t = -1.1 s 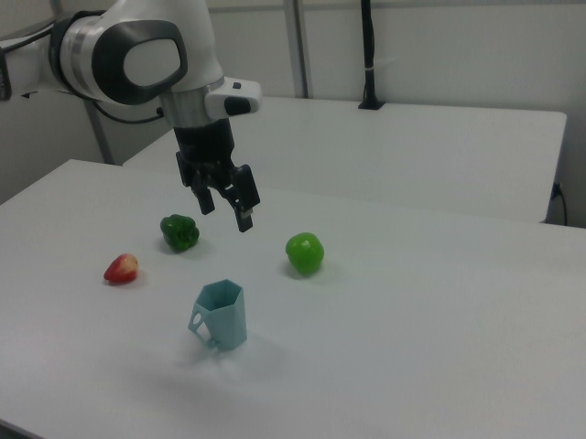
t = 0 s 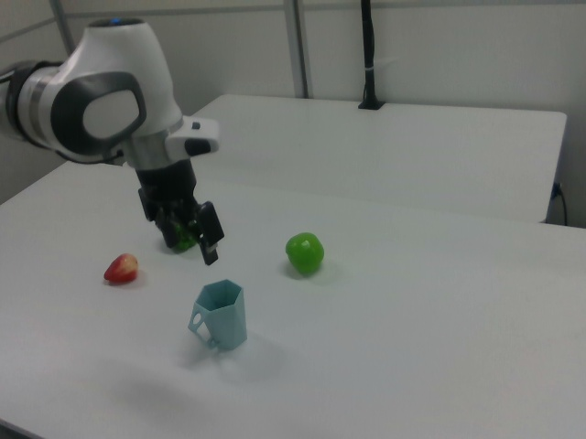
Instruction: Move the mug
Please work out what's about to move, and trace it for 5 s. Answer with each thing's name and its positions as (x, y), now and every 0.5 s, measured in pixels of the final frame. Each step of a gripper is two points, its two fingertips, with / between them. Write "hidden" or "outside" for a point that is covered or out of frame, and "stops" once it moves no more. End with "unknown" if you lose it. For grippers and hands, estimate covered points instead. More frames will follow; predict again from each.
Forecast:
light blue hexagonal mug: (220, 315) (220, 315) (220, 315) (220, 315) (220, 314) (223, 311) (225, 309) (211, 279) (180, 263) (139, 270) (107, 276)
gripper: (214, 261)/(179, 246) (200, 302)/(167, 287) (205, 325)/(174, 309) (211, 339)/(184, 324) (212, 341)/(192, 330) (208, 340)/(197, 334) (207, 338)/(198, 334) (205, 308)/(196, 303) (145, 272)/(135, 268) (105, 282)/(95, 279) (89, 302)/(79, 300)

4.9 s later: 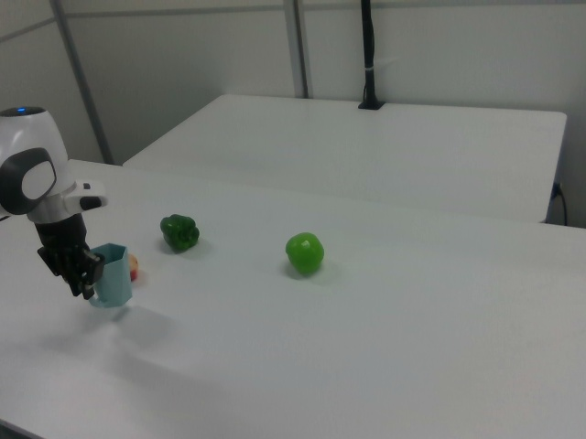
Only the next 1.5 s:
light blue hexagonal mug: (107, 275) (105, 281) (102, 286) (101, 290)
gripper: (92, 297)/(82, 295) (87, 309)/(76, 306) (97, 303)/(63, 295) (140, 244)/(107, 233)

